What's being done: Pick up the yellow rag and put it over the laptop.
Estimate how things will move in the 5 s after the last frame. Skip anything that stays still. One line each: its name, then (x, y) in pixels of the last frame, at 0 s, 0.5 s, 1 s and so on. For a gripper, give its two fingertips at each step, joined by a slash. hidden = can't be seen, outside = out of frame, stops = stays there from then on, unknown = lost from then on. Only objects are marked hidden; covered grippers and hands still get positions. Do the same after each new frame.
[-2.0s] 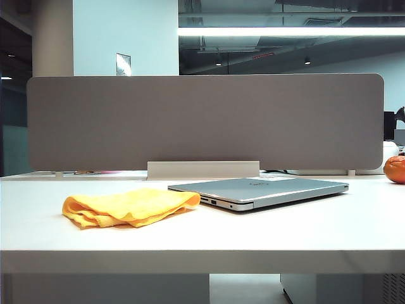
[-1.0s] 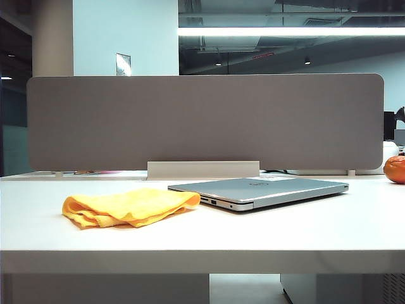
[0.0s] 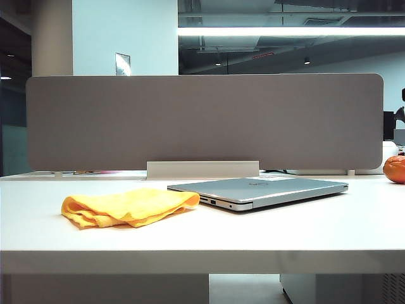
yellow rag: (130, 208) (130, 208) (130, 208) (130, 208) (130, 208) (132, 208) (143, 197) (160, 153) (191, 114) (240, 128) (255, 167)
robot's left gripper: outside outside (4, 81)/(28, 75) (58, 125)/(80, 120) (67, 176)/(103, 170) (73, 205)/(116, 199) (104, 211)/(109, 210) (140, 125)/(141, 124) (172, 82)/(173, 81) (228, 105)/(229, 105) (241, 156)/(242, 156)
robot's right gripper: (404, 93)/(404, 93) (404, 94)/(404, 94) (404, 94)/(404, 94) outside outside stops

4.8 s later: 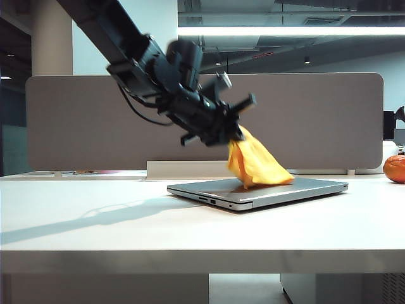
yellow rag: (256, 162) (253, 173) (252, 177) stops
robot's left gripper: (243, 140)/(244, 140) (215, 167)/(241, 159) (195, 138)/(229, 129) (153, 89)/(154, 88) (135, 64)/(136, 64) (90, 66)/(91, 66) (42, 86)/(43, 86) (45, 69)/(46, 69) outside outside outside

